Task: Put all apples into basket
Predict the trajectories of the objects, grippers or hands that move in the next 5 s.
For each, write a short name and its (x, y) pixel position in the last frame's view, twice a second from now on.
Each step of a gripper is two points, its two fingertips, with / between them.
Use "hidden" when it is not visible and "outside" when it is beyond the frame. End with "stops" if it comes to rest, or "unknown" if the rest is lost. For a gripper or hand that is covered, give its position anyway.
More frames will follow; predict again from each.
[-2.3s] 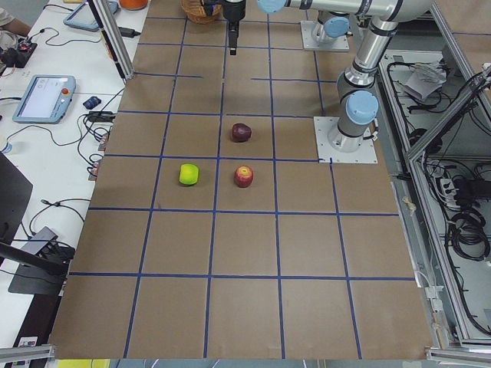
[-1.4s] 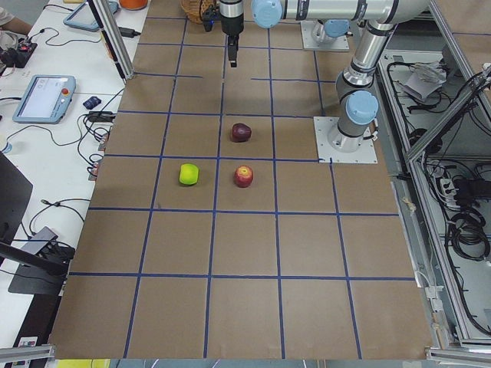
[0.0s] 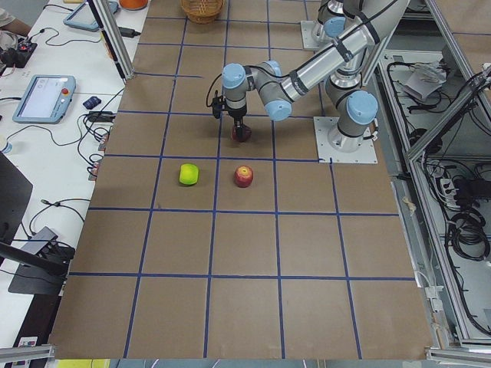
dark red apple: (241, 133) (241, 133) (233, 115) (224, 96) (224, 88) (223, 79) (223, 73) stops
robot's left gripper: (240, 136)/(239, 120) (239, 141)/(238, 125) (234, 137)/(233, 123) (225, 104)/(219, 92) (222, 78)/(212, 68) (226, 77)/(215, 67) (223, 74)/(211, 63) (215, 75)/(206, 61) (217, 98)/(214, 83) (227, 137)/(229, 120) (233, 172)/(237, 154)
robot's right gripper: outside outside outside outside outside outside outside (227, 9)/outside (221, 39)/(218, 30) (224, 60)/(220, 50) (226, 68)/(221, 59)

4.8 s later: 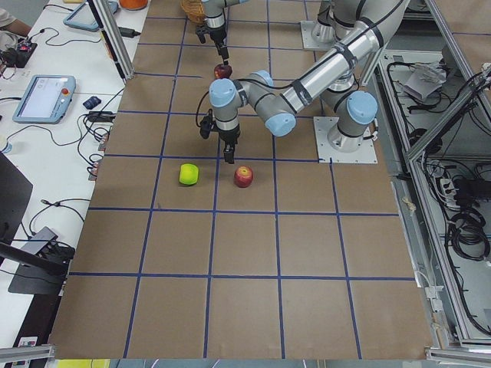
red-yellow apple: (243, 176) (244, 176) (245, 176) (241, 161) (232, 133) (224, 106) (220, 88) (221, 80) (222, 75) stops
robot's left gripper: (231, 161)/(234, 143) (237, 179)/(241, 162) (243, 184)/(246, 168) (242, 183)/(245, 169) (230, 159)/(234, 147) (224, 120)/(222, 109) (223, 85)/(215, 75) (228, 81)/(219, 72) (224, 75)/(214, 64) (221, 81)/(213, 68) (222, 107)/(219, 92)
robot's right gripper: (226, 65)/(221, 56) (225, 72)/(220, 63) (226, 76)/(221, 67) (222, 75)/(219, 67) (206, 37)/(205, 30) outside outside outside outside outside outside

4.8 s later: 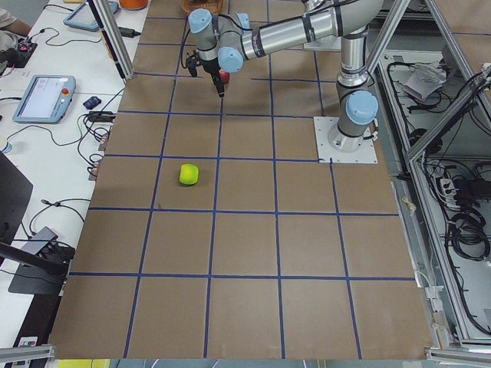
green apple: (189, 174) (189, 174) (189, 174) (189, 174) (189, 174) (189, 174) (190, 169) (192, 159) (194, 148) (203, 118) (212, 87)
robot's left gripper: (222, 96)/(217, 82) (222, 124)/(222, 108) (215, 153)/(219, 136) (194, 165)/(199, 149) (188, 177)/(194, 160) (187, 181)/(194, 164) (186, 184)/(193, 168) (186, 181)/(192, 166) (193, 157)/(198, 142) (205, 131)/(206, 117) (213, 93)/(210, 81)
robot's right gripper: outside outside (198, 1)/outside (201, 36)/(205, 26) (209, 62)/(213, 51) (216, 71)/(220, 60) (218, 76)/(222, 65) (221, 80)/(225, 69) (218, 78)/(221, 69) (202, 45)/(208, 38) (196, 6)/outside

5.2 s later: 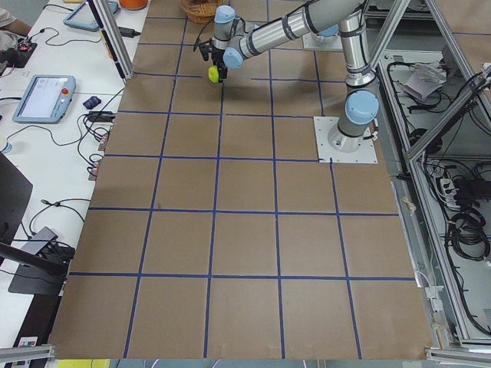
robot's left gripper: (220, 83)/(215, 71) (228, 79)/(223, 68) (227, 76)/(220, 64) (228, 64)/(225, 51) (239, 49)/(241, 34) (235, 49)/(238, 34) (230, 54)/(234, 40) (234, 56)/(237, 41) stops
robot's right gripper: outside outside outside outside outside outside (206, 18)/(207, 9) (217, 45)/(217, 34) (222, 62)/(220, 52) (225, 70)/(223, 60) (226, 74)/(224, 64)

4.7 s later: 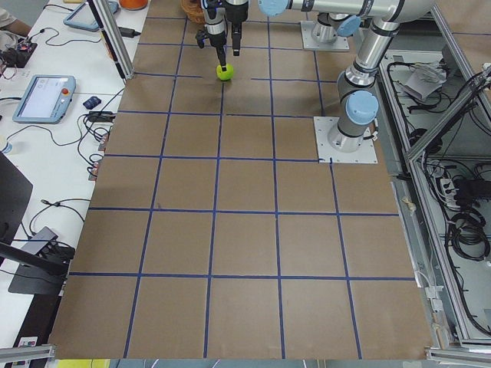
green apple: (225, 71) (224, 70) (222, 69) (218, 57) (210, 34) (203, 11) (201, 2) (204, 6) stops
robot's right gripper: (225, 72)/(223, 62) (226, 76)/(224, 66) (226, 78)/(224, 69) (213, 56)/(212, 47) (196, 8)/(199, 0) outside (199, 2)/outside (202, 5)/outside outside outside outside

